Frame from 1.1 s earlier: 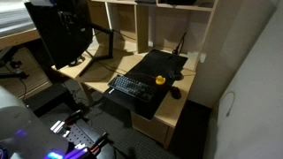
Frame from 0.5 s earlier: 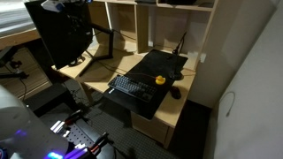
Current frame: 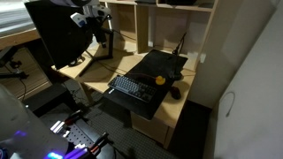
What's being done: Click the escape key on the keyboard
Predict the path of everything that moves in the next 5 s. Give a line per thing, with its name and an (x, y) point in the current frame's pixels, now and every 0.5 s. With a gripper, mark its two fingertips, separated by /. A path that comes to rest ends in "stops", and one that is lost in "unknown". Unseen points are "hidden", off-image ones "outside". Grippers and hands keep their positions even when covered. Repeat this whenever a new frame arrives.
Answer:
black robot gripper: (103, 48)/(105, 47) (104, 56)/(105, 56) (105, 62)/(107, 61) (109, 66)/(111, 66) (112, 68)/(113, 68) (114, 70)/(115, 70) (115, 71)/(116, 71) (116, 72)/(117, 72) (116, 73)/(118, 73) stops

